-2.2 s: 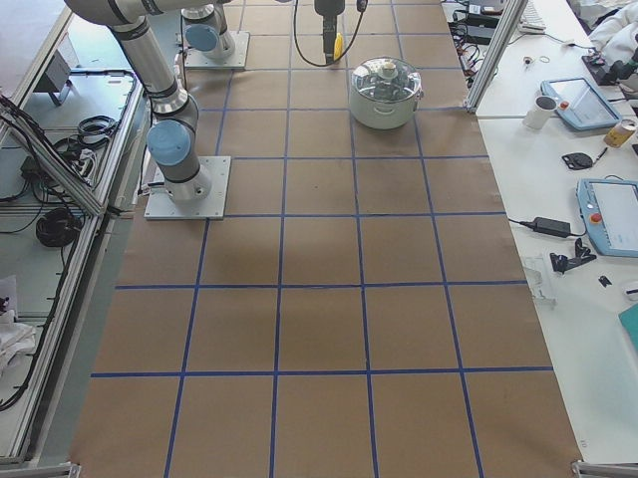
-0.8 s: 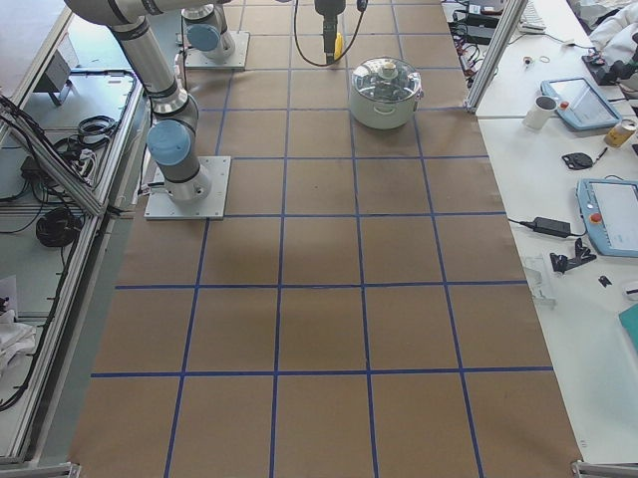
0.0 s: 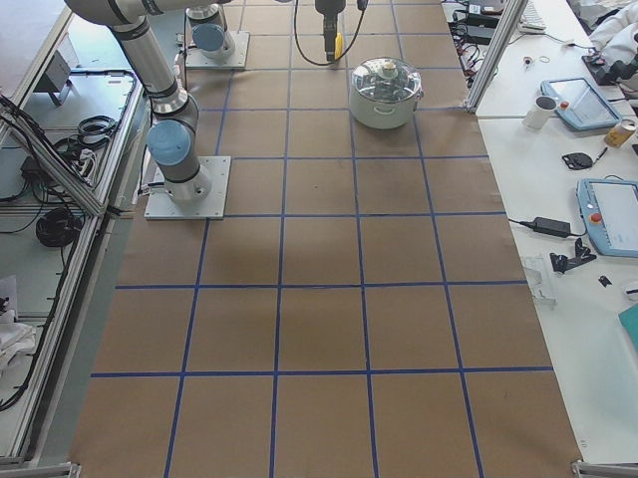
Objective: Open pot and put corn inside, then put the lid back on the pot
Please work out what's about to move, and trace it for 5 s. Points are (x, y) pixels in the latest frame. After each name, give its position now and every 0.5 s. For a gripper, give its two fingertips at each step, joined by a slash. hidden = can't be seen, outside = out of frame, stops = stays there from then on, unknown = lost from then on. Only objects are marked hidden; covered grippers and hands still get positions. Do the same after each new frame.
robot's left gripper: outside outside outside outside (322, 4)/(343, 7) (322, 19)/(342, 22) (326, 33)/(346, 35) (322, 45)/(341, 47) (325, 48)/(344, 50) stops

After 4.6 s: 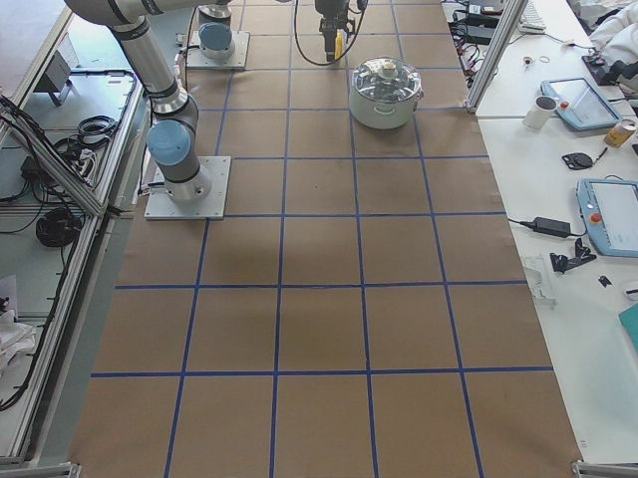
yellow corn cob: (337, 46) (337, 46) (337, 46) (337, 46) (337, 46) (335, 46) (333, 47) (333, 45) (335, 36) (337, 32) (339, 28)
robot's left gripper: (325, 50)/(344, 51) (325, 51)/(343, 52) (326, 51)/(343, 52) (327, 52)/(342, 53) (328, 54)/(341, 54) (329, 55)/(339, 56) (331, 55)/(337, 55) (328, 53)/(334, 53) (332, 42)/(338, 42) (334, 38)/(340, 38) (334, 36)/(340, 36)
robot's right gripper: (332, 44)/(331, 63) (332, 44)/(331, 63) (332, 44)/(331, 63) (332, 44)/(331, 62) (335, 45)/(334, 63) (374, 41)/(373, 59) (393, 50)/(390, 67) (396, 64)/(394, 80) (395, 68)/(393, 82) stops

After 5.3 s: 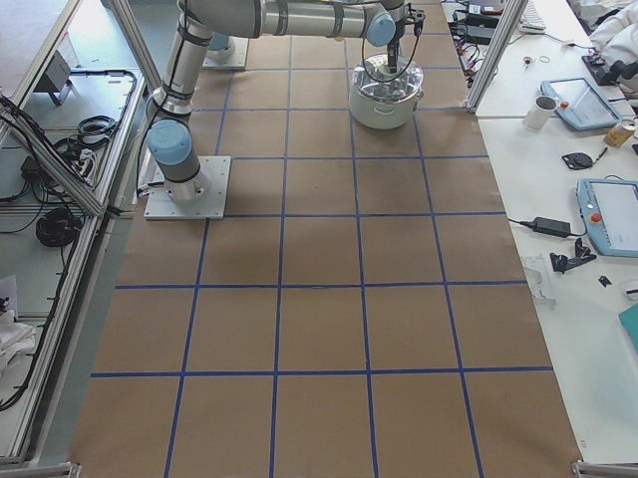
yellow corn cob: (340, 25) (345, 21) (356, 26) (371, 39) (377, 51) (381, 63) (385, 75) (388, 77) (390, 78) (389, 81) (390, 92)
glass pot lid: (388, 75) (376, 58) (358, 53) (335, 57) stops
robot's left gripper: (335, 35)/(341, 35) (339, 31)/(345, 31) (347, 29)/(354, 29) (363, 45)/(370, 44) (373, 58)/(380, 57) (375, 72)/(382, 71) (379, 77)/(386, 76) (384, 76)/(391, 76) (383, 78)/(391, 77) (383, 78)/(394, 77) (381, 75)/(406, 70)
robot's right gripper: (394, 68)/(394, 76) (388, 46)/(388, 55) (358, 39)/(358, 49) (340, 44)/(340, 54) stops

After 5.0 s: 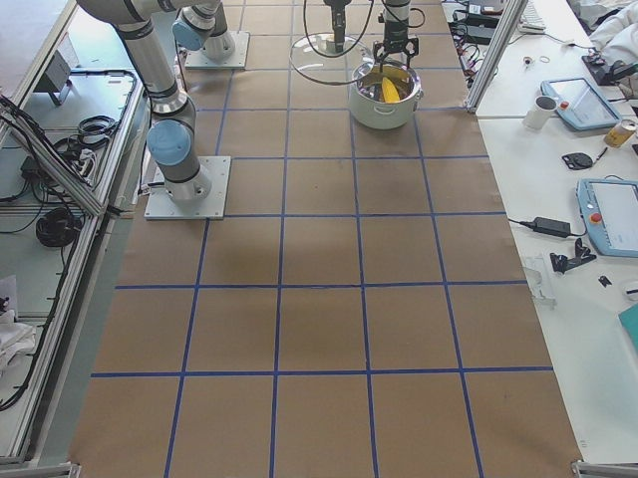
glass pot lid: (332, 59) (334, 59) (361, 56) (381, 57) (385, 62) (388, 68) (389, 72) (388, 74) stops
robot's left gripper: (381, 75)/(405, 71) (382, 63)/(408, 60) (386, 29)/(409, 30) outside outside outside outside stops
robot's right gripper: (339, 45)/(340, 54) (340, 45)/(341, 54) (357, 45)/(357, 54) (392, 43)/(392, 52) (393, 50)/(393, 59) (396, 59)/(396, 68) (394, 67)/(393, 75) (393, 69)/(392, 78) stops

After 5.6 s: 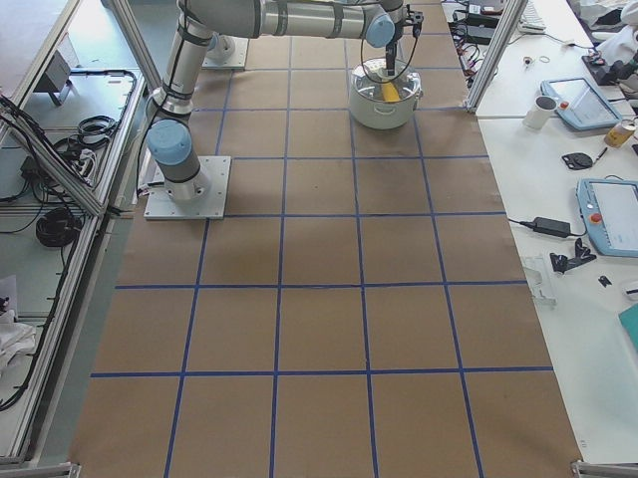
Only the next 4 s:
robot's right gripper: (392, 64)/(391, 78) (377, 49)/(377, 66) (339, 48)/(337, 65) stops

